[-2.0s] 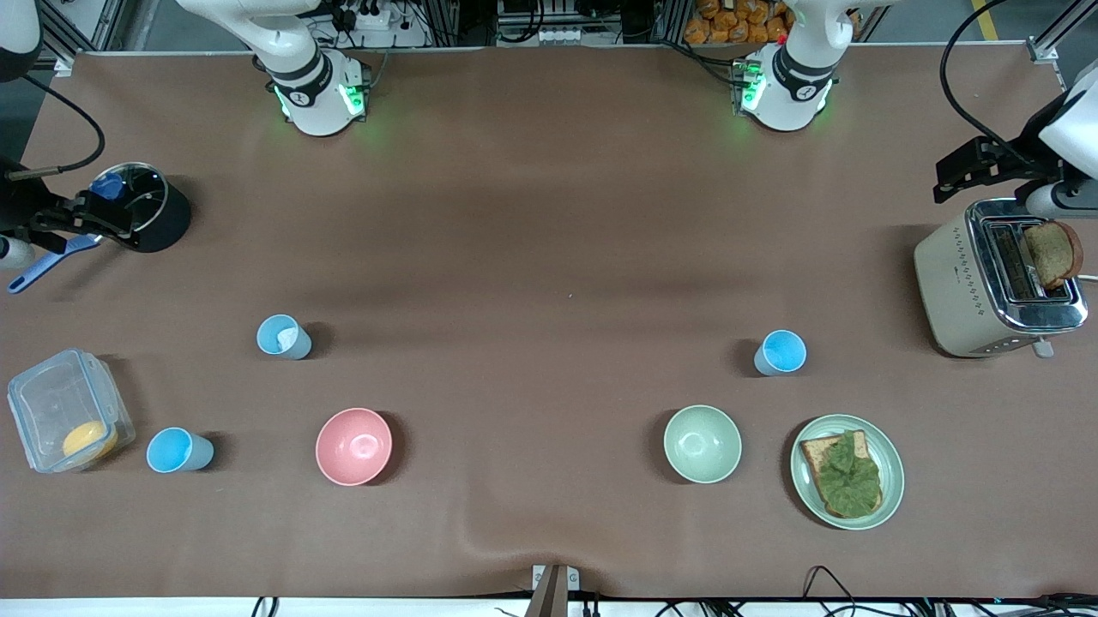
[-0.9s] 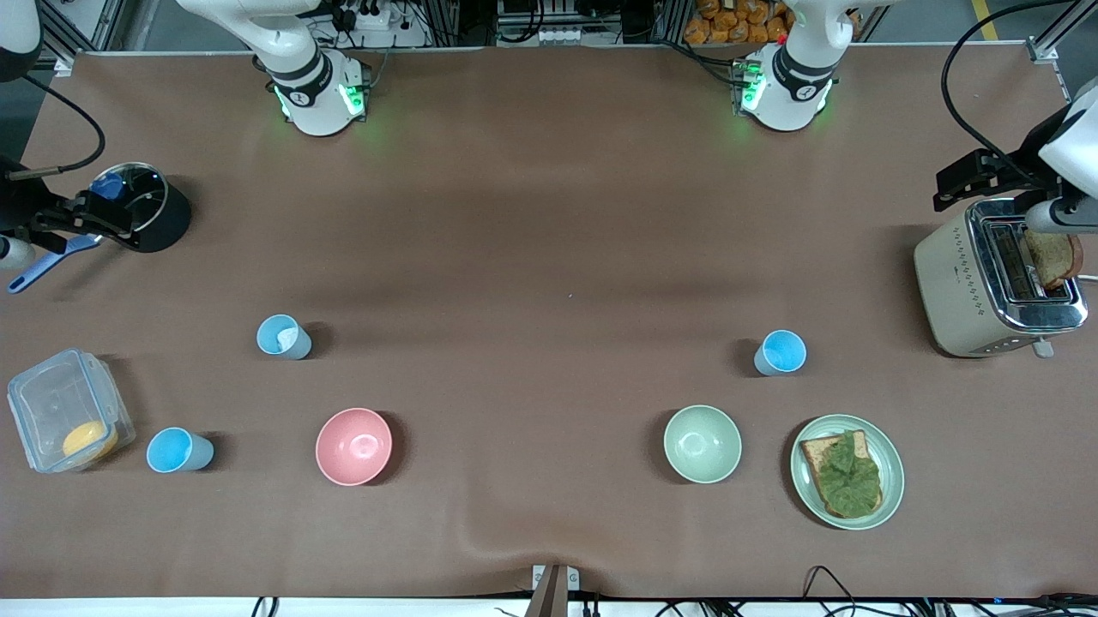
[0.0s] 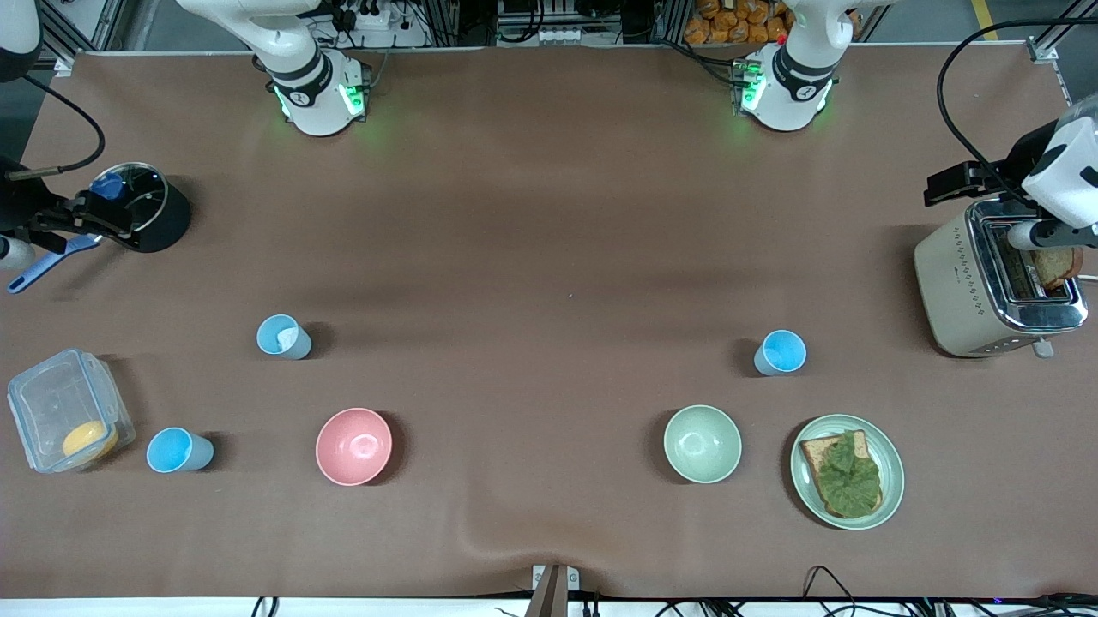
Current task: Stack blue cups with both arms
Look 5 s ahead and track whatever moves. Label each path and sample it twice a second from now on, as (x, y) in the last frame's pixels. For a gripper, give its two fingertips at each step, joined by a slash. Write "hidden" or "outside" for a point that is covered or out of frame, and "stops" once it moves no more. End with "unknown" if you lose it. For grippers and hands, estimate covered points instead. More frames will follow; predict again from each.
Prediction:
pale blue cup: (283, 336) (283, 336) (283, 336) (283, 336) (283, 336) (283, 336) (283, 336) (283, 336) (286, 335) (293, 324) (373, 311)
robot's left gripper: (928, 200)/(996, 196) (929, 225)/(996, 220) (964, 275)/(1027, 265) (949, 356)/(1003, 339) (902, 418)/(943, 391) (798, 474)/(823, 440) (763, 425)/(796, 391) (799, 362)/(843, 335) (780, 356)/(822, 332) (779, 357)/(806, 341) (804, 367)/(805, 366)
robot's right gripper: (67, 247)/(135, 242) (67, 247)/(135, 242) (67, 247)/(134, 242) (76, 244)/(141, 240) (120, 266)/(178, 262) (174, 312)/(224, 310) (225, 333)/(269, 331) (255, 334)/(277, 333) (267, 336)/(268, 336) (262, 326)/(263, 326) (353, 311)/(354, 311)

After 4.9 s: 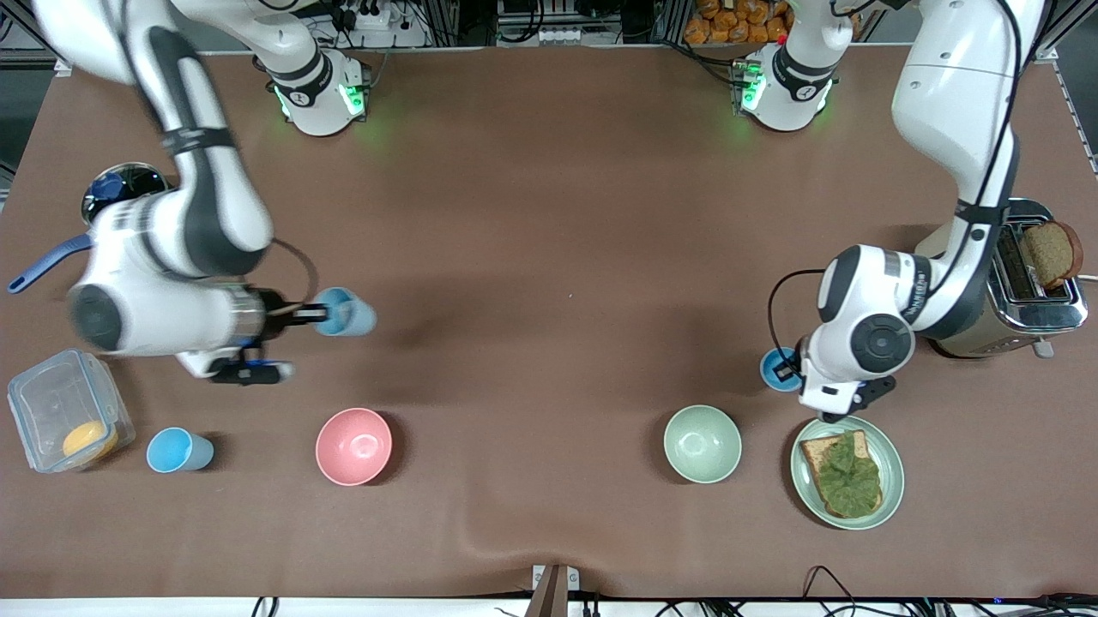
pale blue cup: (345, 312) (489, 309) (513, 314) (537, 320) (547, 322) stops
bright blue cup: (784, 368) (810, 387) (748, 365) (687, 343) (618, 324) (559, 306) (547, 314) stops
robot's left gripper: (795, 361)/(798, 360) (822, 378)/(823, 377) (793, 374)/(794, 373) (711, 343)/(712, 342) (629, 317)/(630, 316) (573, 297)/(574, 296) (565, 309)/(566, 308) (553, 319)/(574, 309) (621, 350)/(672, 332) (805, 331)/(867, 317) (893, 262)/(962, 254)
robot's right gripper: (326, 312)/(327, 312) (469, 304)/(470, 304) (531, 309)/(533, 309) (516, 315)/(546, 323) (416, 326)/(464, 340) (245, 302)/(302, 300) (189, 278)/(252, 270) (171, 277)/(234, 270) (150, 276)/(211, 268) (117, 262)/(177, 258) (104, 257)/(168, 253)

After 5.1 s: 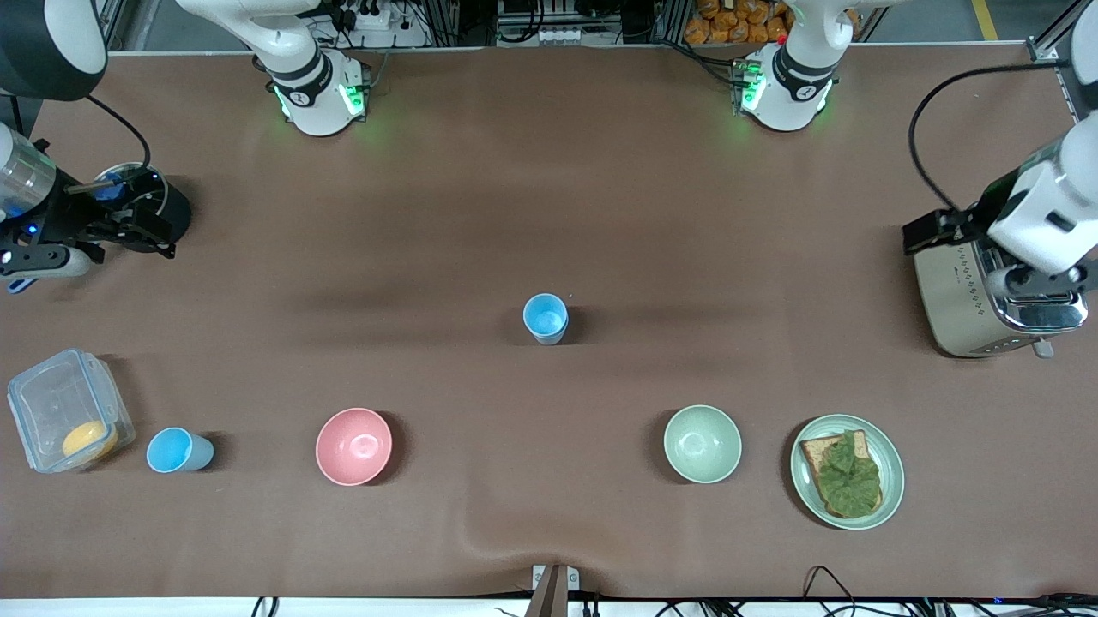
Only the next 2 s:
robot's left gripper: (908, 249)/(979, 243) (912, 203)/(985, 202) (917, 198)/(990, 201) (912, 199)/(985, 203) (906, 199)/(981, 203)

